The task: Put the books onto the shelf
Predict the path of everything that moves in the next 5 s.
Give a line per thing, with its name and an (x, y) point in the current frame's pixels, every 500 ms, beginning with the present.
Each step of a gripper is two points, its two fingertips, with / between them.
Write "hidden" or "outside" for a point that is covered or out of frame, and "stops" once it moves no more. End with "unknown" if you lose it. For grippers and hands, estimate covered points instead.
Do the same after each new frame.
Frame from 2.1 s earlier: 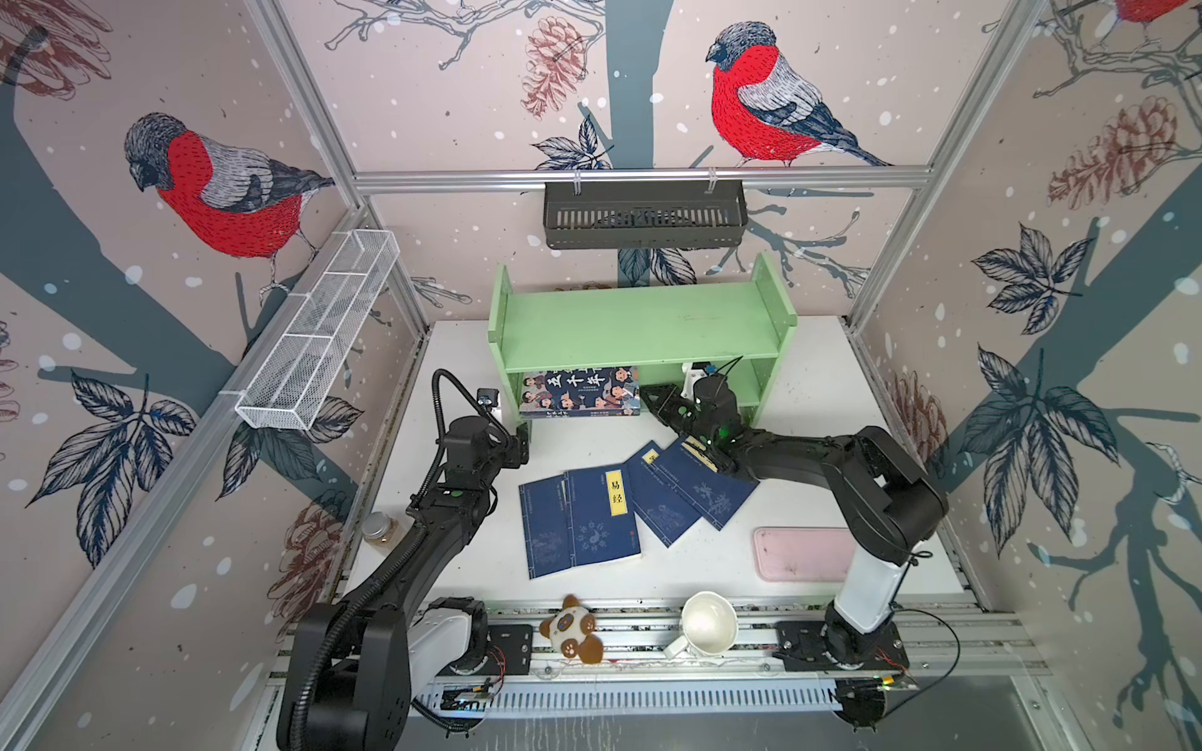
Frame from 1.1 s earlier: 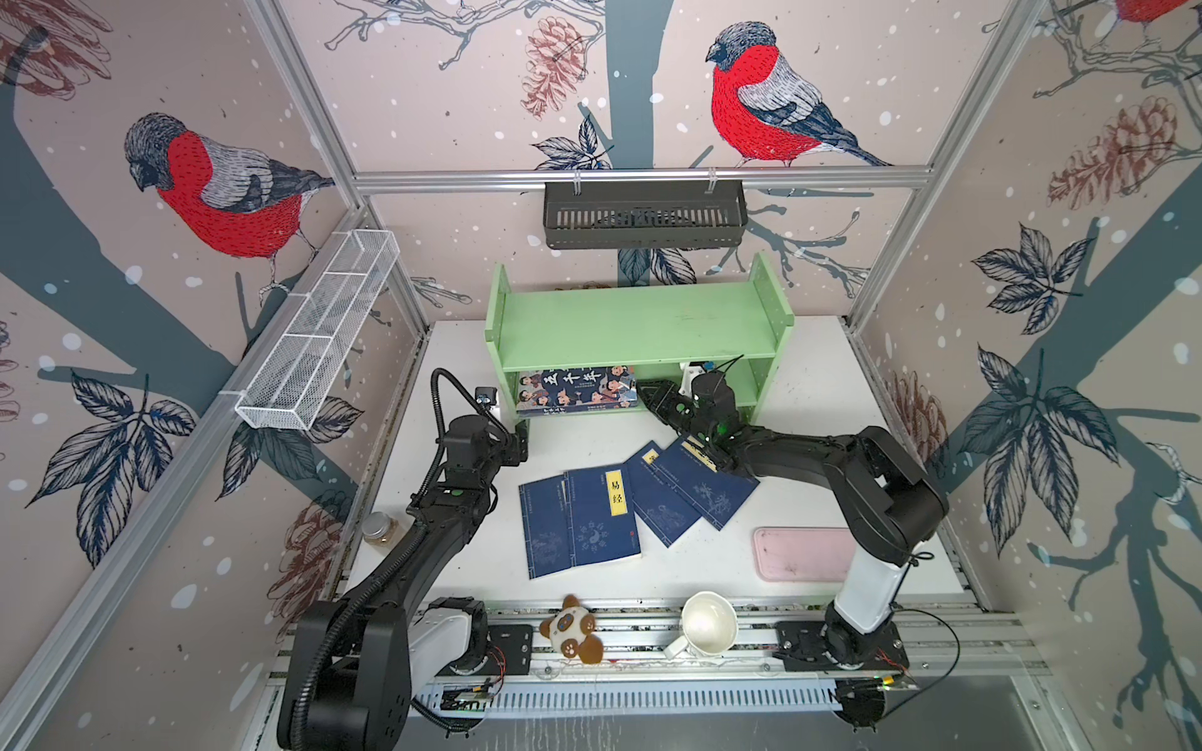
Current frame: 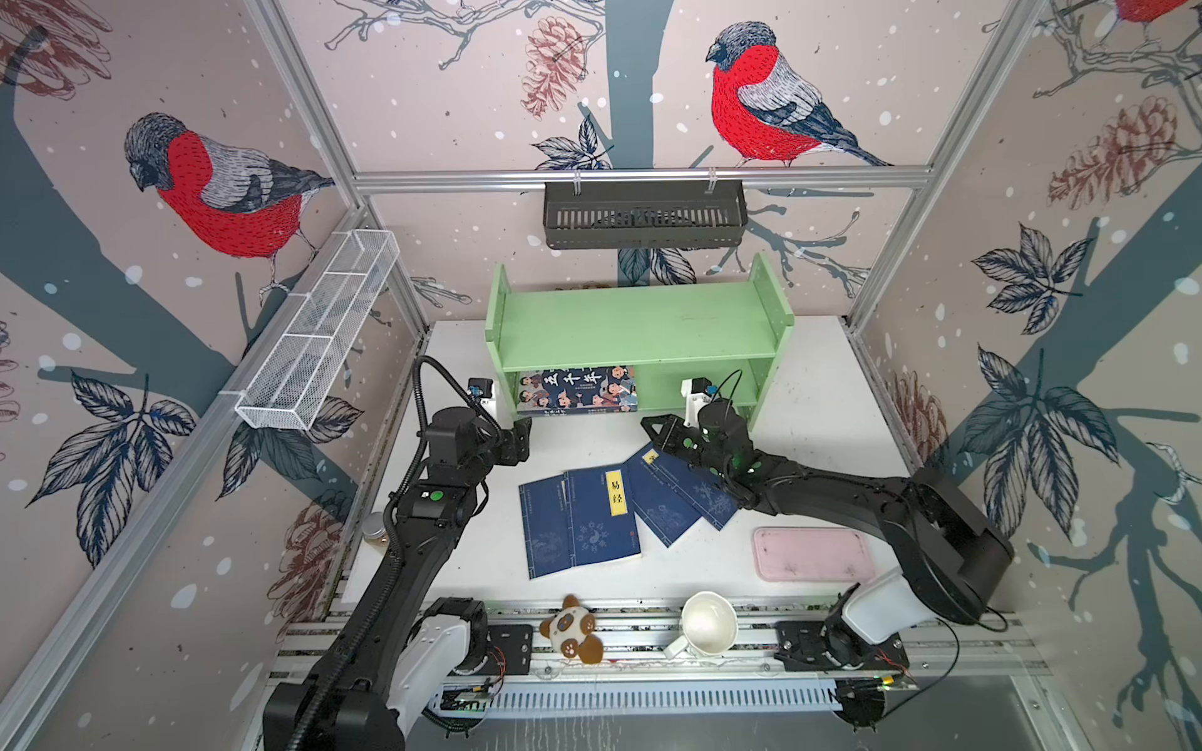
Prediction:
robot's left gripper: (492, 417)/(529, 420) (495, 414)/(532, 414) (513, 438)/(546, 435) (542, 473)/(564, 455) (552, 511)/(574, 495) (560, 512)/(584, 499) (567, 515)/(586, 505) (570, 512)/(587, 504) (574, 514)/(591, 507) (583, 509)/(585, 509) (583, 502)/(586, 501)
robot's right gripper: (644, 417)/(646, 418) (639, 417)/(642, 418) (641, 429)/(648, 432) (647, 475)/(660, 479) (639, 502)/(654, 506) (625, 514)/(640, 517) (618, 520)/(630, 523) (616, 520)/(625, 523) (611, 518)/(617, 520) (608, 512)/(619, 516) (619, 488)/(634, 492)

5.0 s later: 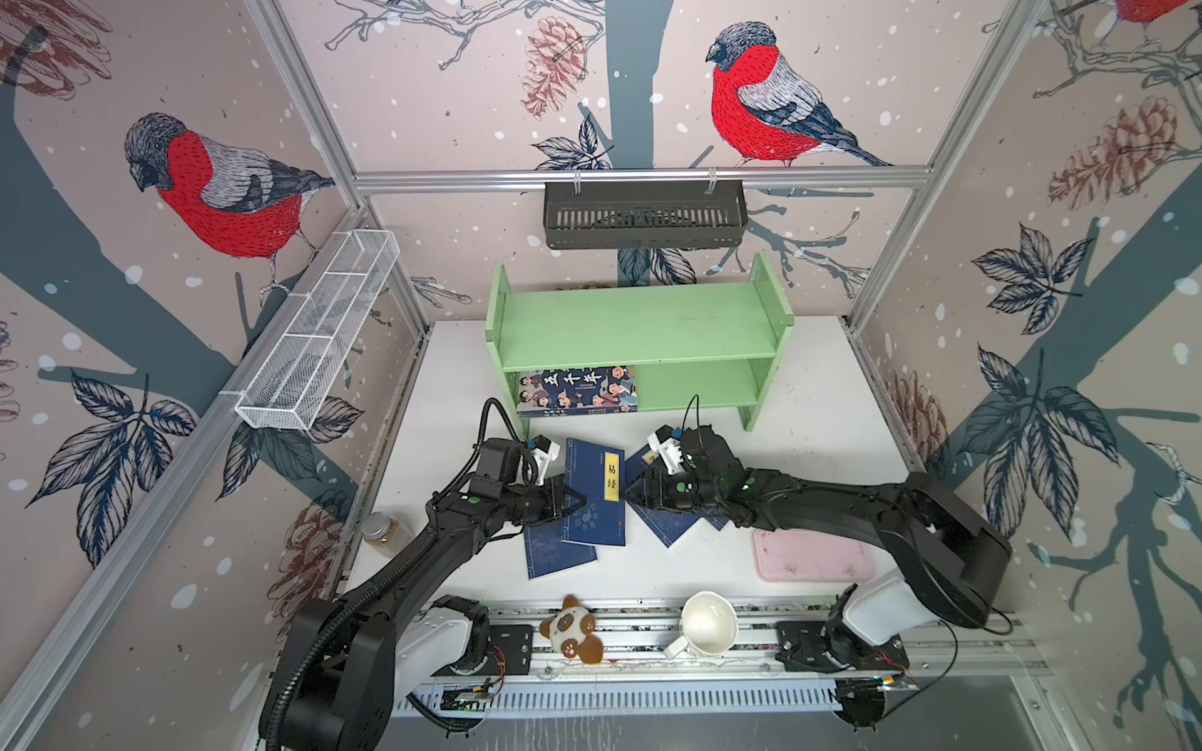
blue book with two-character label: (594, 492) (607, 492) (627, 487) (649, 449) (648, 363) (637, 329) (632, 325) (628, 325) (624, 327) (654, 320) (665, 355)
robot's left gripper: (583, 502)/(586, 501) (591, 502)/(594, 501) (613, 505)/(615, 506) (629, 465)/(631, 466) (633, 371)/(635, 372) (621, 341)/(623, 341) (619, 341)/(620, 340) (616, 344)/(618, 342) (610, 343)/(611, 341) (582, 366)/(591, 357) (578, 379)/(581, 393)
robot's right gripper: (619, 488)/(634, 492) (658, 465)/(672, 470) (687, 454)/(700, 459) (718, 431)/(729, 433) (711, 435)/(718, 432) (662, 436)/(668, 432) (642, 401)/(645, 396) (627, 381)/(631, 377) (630, 365)/(631, 364) (655, 355)/(656, 355) (689, 390)/(690, 389)

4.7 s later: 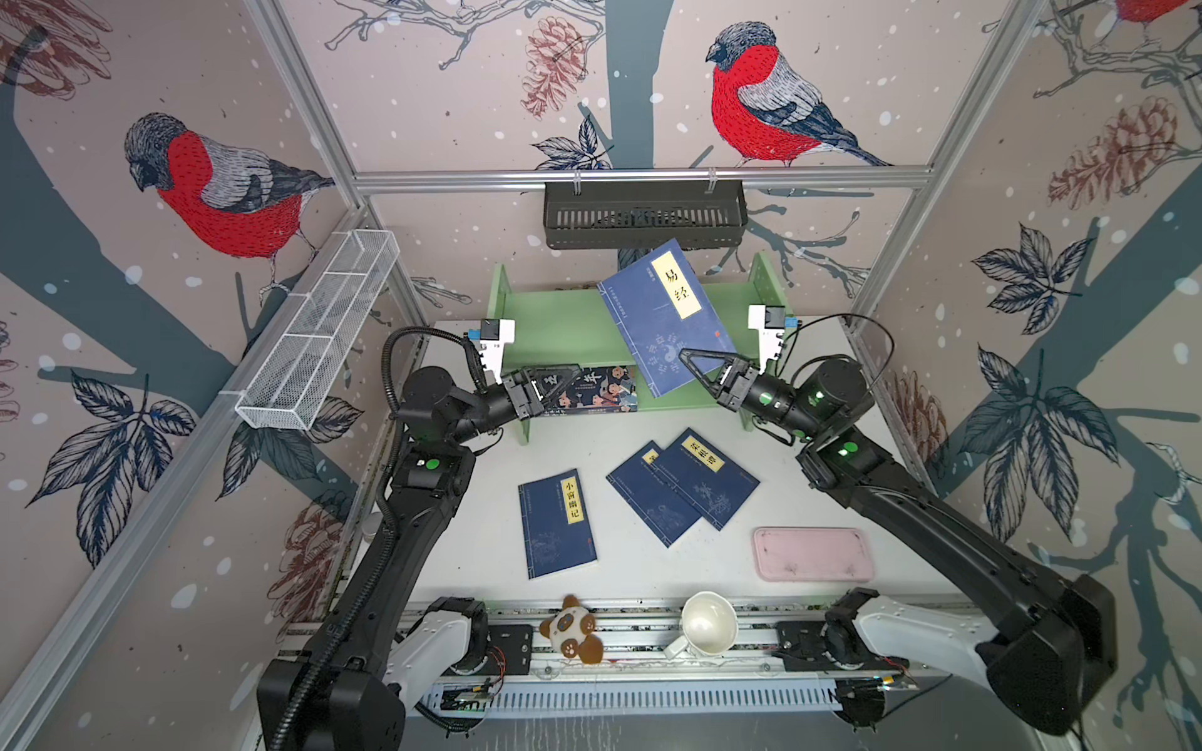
blue book with two-character label: (667, 317) (663, 381) (642, 401) (628, 404) (620, 384) (612, 363) (607, 356) (604, 339) (597, 317) (578, 317) (580, 322)
robot's left gripper: (571, 372)/(579, 370) (572, 368)/(578, 384) (583, 382)/(583, 393) (588, 391)/(587, 393) (581, 369)/(581, 370) (574, 360)/(575, 360) (569, 357)/(570, 356) (546, 348)/(556, 345) (496, 313)/(525, 314) (501, 314)/(530, 314) (509, 314)/(535, 313)
robot's right gripper: (681, 357)/(681, 356) (691, 412)/(691, 410) (674, 427)/(673, 426) (658, 425)/(658, 422) (675, 417)/(675, 405) (657, 406)/(659, 397) (644, 394)/(645, 391) (641, 368)/(642, 368) (626, 342)/(627, 343) (609, 340)/(610, 341) (608, 337)/(614, 342)

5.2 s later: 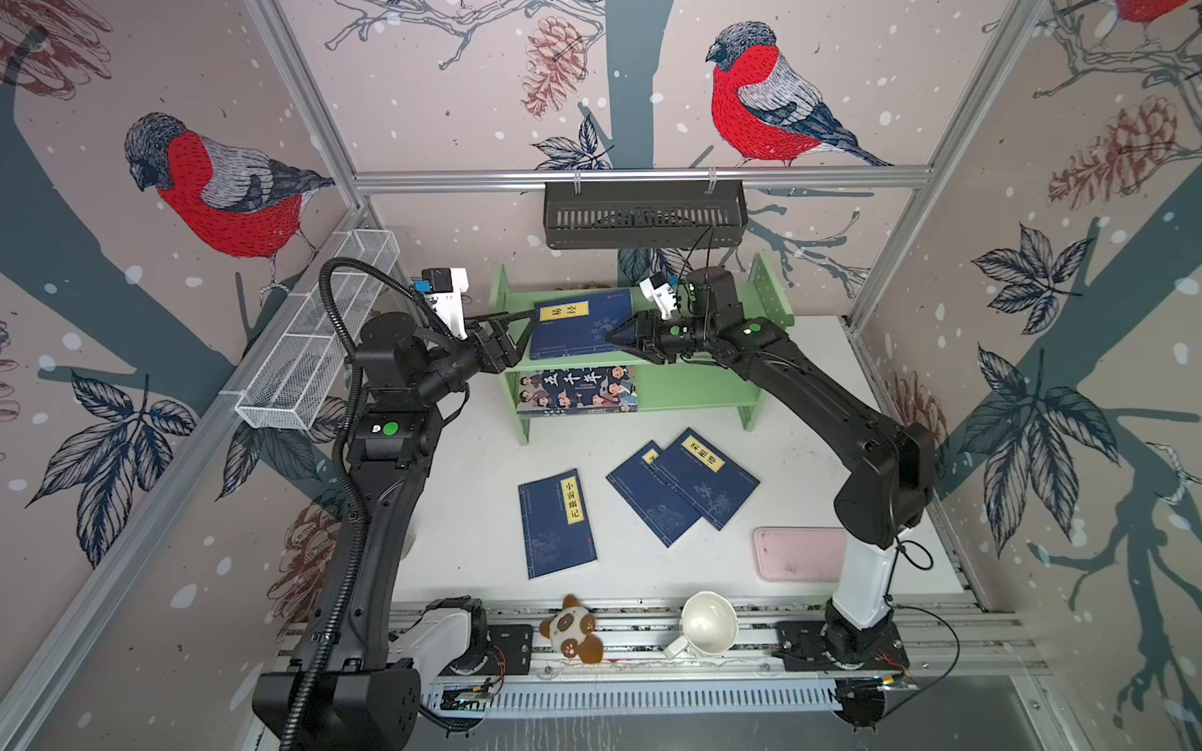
blue book with two-character label: (582, 325) (584, 325) (586, 325) (580, 328) (572, 331) (569, 332) (567, 331) stops
robot's right gripper: (608, 336)/(619, 344) (622, 324)/(643, 332) (621, 311)/(644, 317) (605, 313)/(626, 315) (600, 314)/(621, 317) (597, 322)/(620, 324) (597, 330)/(621, 333) (590, 331)/(614, 334) stops

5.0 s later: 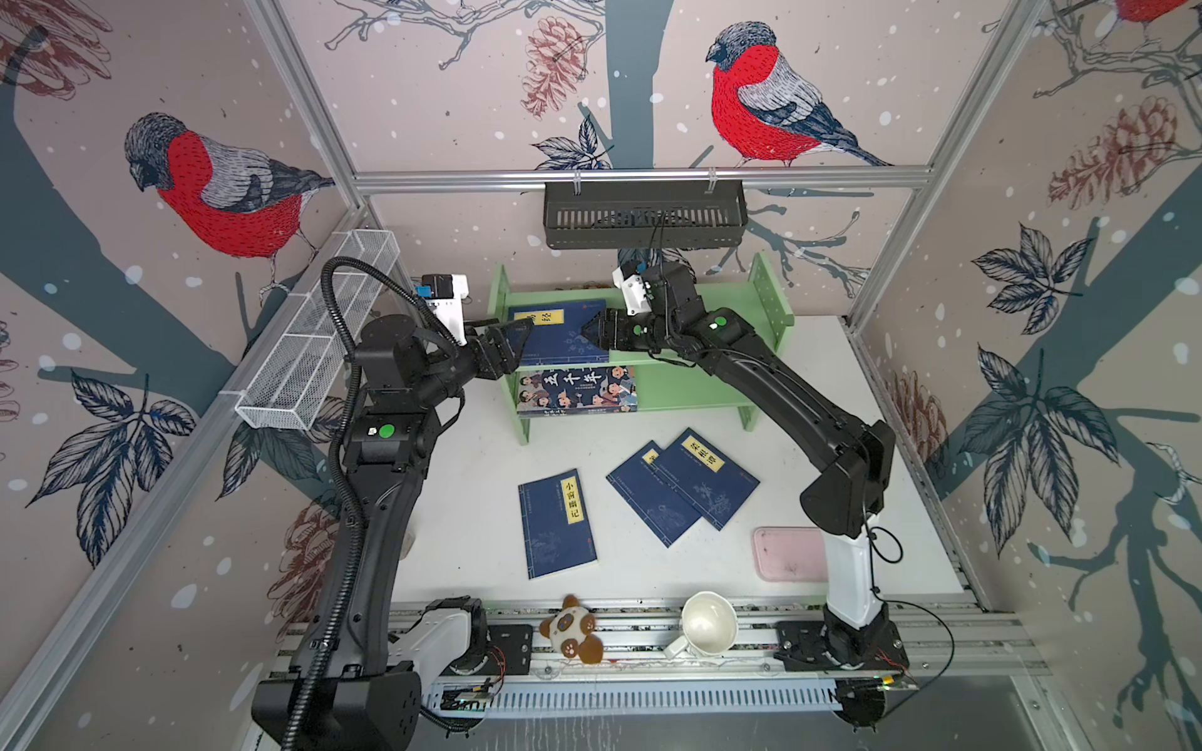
blue book with four-character label: (558, 522) (558, 522) (558, 522) (558, 522) (558, 522) (565, 522) (573, 524) (580, 524) (583, 522) (584, 512) (596, 500)
robot's left gripper: (500, 321)/(531, 322) (501, 333)/(531, 331) (504, 424)/(532, 410) (513, 492)/(538, 472) (510, 509)/(536, 488) (532, 511)/(557, 495) (541, 513)/(561, 499) (548, 516)/(566, 502) (550, 515)/(568, 502) (550, 497)/(569, 484) (533, 439)/(553, 434)
robot's right gripper: (584, 329)/(608, 332) (612, 321)/(638, 325) (662, 386)/(686, 382) (634, 494)/(658, 482) (609, 504)/(633, 500) (600, 517)/(623, 517) (588, 511)/(607, 512) (598, 510)/(605, 511) (598, 508)/(603, 509) (602, 496)/(603, 496) (613, 480)/(614, 480)

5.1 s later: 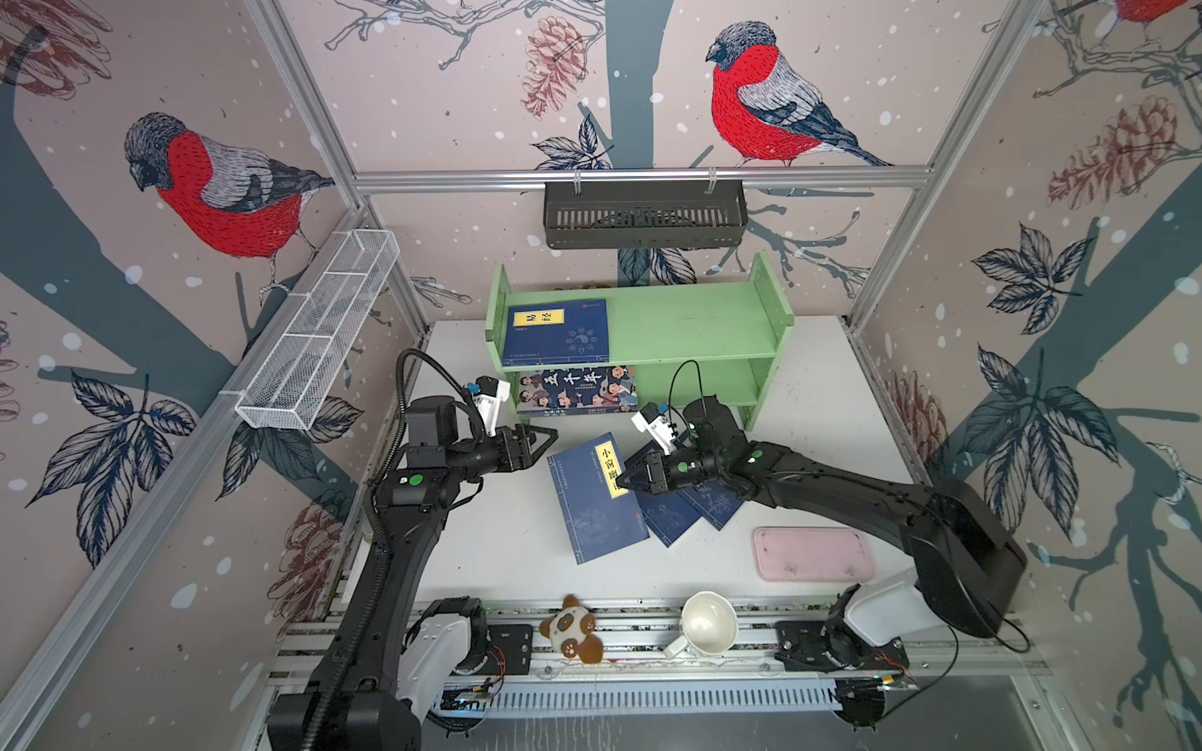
blue book with four-character label: (599, 498) (625, 447) (625, 440) (615, 426) (607, 387) (594, 349) (586, 328) (586, 327) (595, 328) (619, 328) (654, 353)
robot's left gripper: (536, 436)/(556, 434) (551, 437)/(566, 441) (574, 427)/(580, 431) (591, 413)/(592, 413) (586, 365)/(587, 365) (559, 307)/(560, 306) (555, 310)/(555, 308) (553, 314)/(553, 312) (553, 321)/(553, 319) (551, 347)/(565, 347) (564, 371)/(576, 381)
robot's right gripper: (617, 477)/(618, 477) (648, 433)/(649, 433) (649, 425)/(650, 424) (637, 425)/(637, 425) (684, 383)/(695, 380) (677, 397)/(681, 391) (627, 389)/(632, 387) (611, 367)/(613, 367) (610, 364)/(610, 364) (646, 354)/(646, 353) (683, 383)/(683, 382)

